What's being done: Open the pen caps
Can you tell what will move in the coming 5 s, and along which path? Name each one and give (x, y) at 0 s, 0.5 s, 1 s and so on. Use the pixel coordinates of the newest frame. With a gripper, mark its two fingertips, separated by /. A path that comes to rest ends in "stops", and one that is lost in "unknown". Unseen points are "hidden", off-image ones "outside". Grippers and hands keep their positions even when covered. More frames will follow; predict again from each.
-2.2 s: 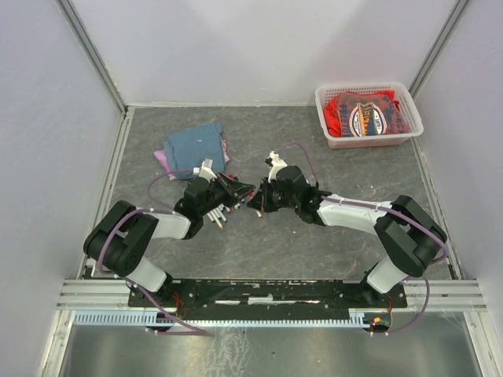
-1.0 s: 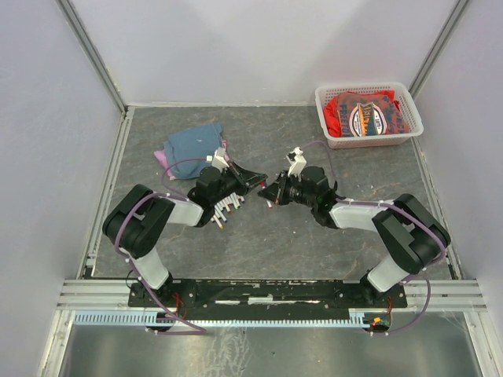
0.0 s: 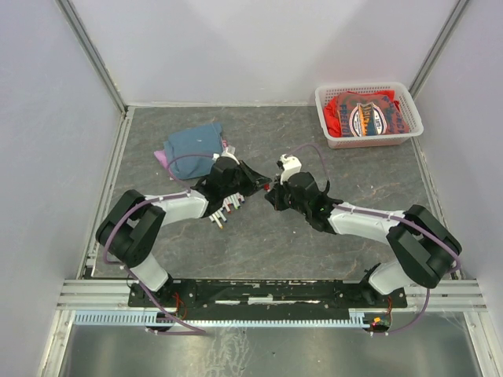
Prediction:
red pen cap: (266, 187) (257, 169) (253, 175) (254, 185) (255, 187) (256, 186) (256, 186) hidden hidden hidden hidden
white pen with red tip: (272, 198) (282, 211) hidden (299, 196) stops
robot's left gripper: (268, 180)/(268, 179) (255, 158)/(255, 158) (255, 174)/(256, 174) (253, 183)/(254, 183) (254, 184)/(257, 183) (254, 184)/(258, 183) (250, 178)/(257, 176) (231, 184)/(241, 179) (216, 195)/(224, 189) stops
robot's right gripper: (268, 196)/(268, 196) (277, 214)/(277, 214) (293, 201)/(293, 201) (296, 191)/(296, 191) (299, 191)/(300, 190) (300, 190)/(302, 189) (299, 185)/(303, 184) (262, 179)/(269, 177) (240, 188)/(246, 185) (239, 191)/(246, 189) (241, 193)/(248, 191)

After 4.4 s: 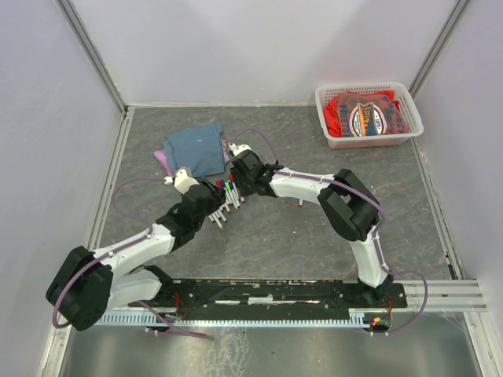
white pen with black tip: (240, 192) (240, 192) (240, 192) hidden (251, 210) (245, 217) (244, 218) (243, 218) (243, 217) (244, 214) (247, 209)
robot's left gripper: (215, 196)/(223, 190) (215, 195)/(223, 189) (213, 195)/(222, 189) (214, 196)/(226, 188) (226, 202)/(237, 195) (235, 204)/(245, 197) (238, 201)/(244, 197) (240, 199)/(241, 198) (242, 198)/(242, 197) (244, 197)/(244, 196) (240, 190)/(241, 189)
robot's right gripper: (239, 191)/(246, 188) (241, 193)/(248, 190) (242, 195)/(243, 194) (250, 199)/(250, 199) (254, 214)/(254, 214) (247, 220)/(247, 220) (244, 222)/(244, 222) (244, 222)/(244, 222) (241, 223)/(247, 221) (239, 218)/(239, 218) (243, 210)/(243, 210)

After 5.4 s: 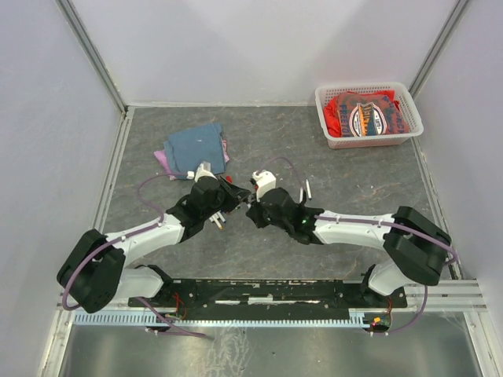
black pen cap: (246, 199) (242, 187) (246, 191) (249, 193) (252, 194) (252, 194) (252, 194) (252, 194) (252, 194) (252, 194) hidden
white pen with black tip: (251, 211) hidden hidden hidden (294, 198) stops
robot's left gripper: (247, 192)/(248, 191) (245, 176)/(246, 176) (249, 184)/(251, 183) (249, 189)/(250, 189) (249, 189)/(253, 188) (247, 186)/(253, 184) (215, 175)/(226, 171) (200, 188)/(211, 182) (199, 189)/(209, 183) stops
robot's right gripper: (249, 212)/(249, 212) (262, 211)/(262, 211) (279, 193)/(279, 193) (289, 193)/(289, 193) (292, 195)/(295, 194) (290, 186)/(296, 185) (250, 177)/(257, 174) (232, 187)/(239, 183) (233, 191)/(240, 188) stops

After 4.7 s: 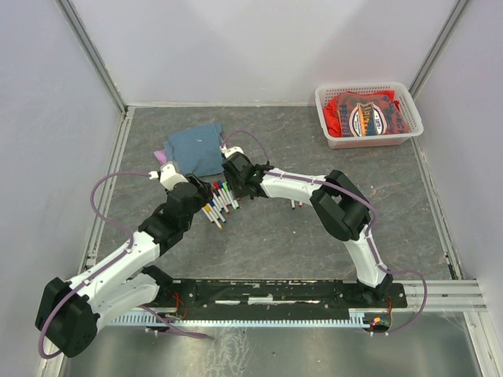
white pen with red tip: (235, 190) hidden hidden hidden hidden hidden (241, 203) stops
robot's left gripper: (198, 190)/(209, 184) (198, 191)/(209, 185) (198, 193)/(211, 186) (203, 194)/(218, 186) (220, 192)/(233, 184) (231, 193)/(242, 185) (235, 188)/(243, 182) (237, 188)/(242, 183) (238, 187)/(239, 186) (240, 188)/(241, 187) (242, 186)/(243, 185)
robot's right gripper: (235, 193)/(242, 190) (237, 194)/(243, 191) (240, 192)/(240, 192) (244, 196)/(244, 196) (250, 202)/(250, 202) (246, 205)/(246, 205) (242, 208)/(242, 208) (240, 207)/(240, 207) (241, 207)/(241, 207) (238, 208)/(243, 207) (237, 207)/(237, 207)

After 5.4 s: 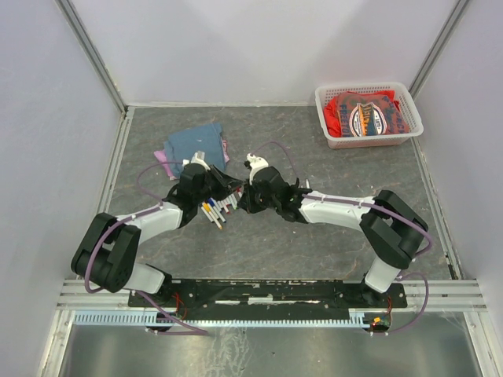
red pen cap: (239, 189) (241, 187) (247, 180) (249, 178) (251, 179) (241, 180) hidden hidden hidden hidden (246, 198)
white pen with red tip: (244, 201) (247, 198) (251, 193) (252, 192) (256, 193) hidden hidden hidden hidden (283, 197) (284, 196)
robot's left gripper: (240, 183)/(241, 182) (244, 179)/(245, 178) (252, 172)/(252, 171) (255, 170)/(255, 170) (255, 173)/(256, 172) (238, 176)/(239, 175) (238, 183)/(239, 182) (239, 192)/(240, 191) (242, 191)/(244, 190) stops
robot's right gripper: (241, 204)/(241, 204) (244, 201)/(244, 201) (243, 197)/(243, 197) (244, 196)/(244, 196) (252, 195)/(252, 195) (267, 200)/(267, 200) (281, 196)/(281, 196) (282, 198)/(282, 198) (287, 197)/(287, 197) stops

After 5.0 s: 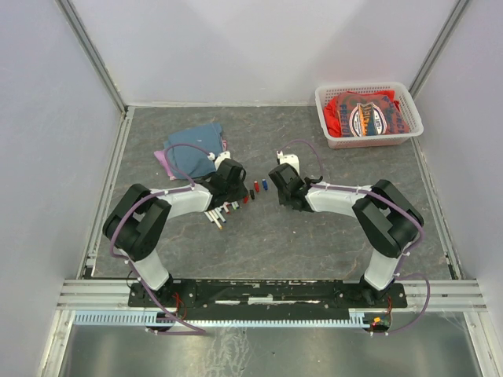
robot's left gripper: (242, 194)/(247, 192) (242, 191)/(248, 190) (243, 189)/(249, 187) (243, 181)/(250, 179) (241, 178)/(249, 176) (226, 171)/(237, 167) (206, 178)/(216, 172) stops
robot's right gripper: (287, 197)/(287, 197) (285, 194)/(287, 194) (289, 194)/(291, 194) (291, 195)/(294, 194) (291, 191)/(296, 191) (269, 181)/(277, 179) (236, 188)/(243, 185) (233, 195)/(240, 192) (233, 197)/(240, 194) (233, 198)/(239, 196) (233, 201)/(233, 201)

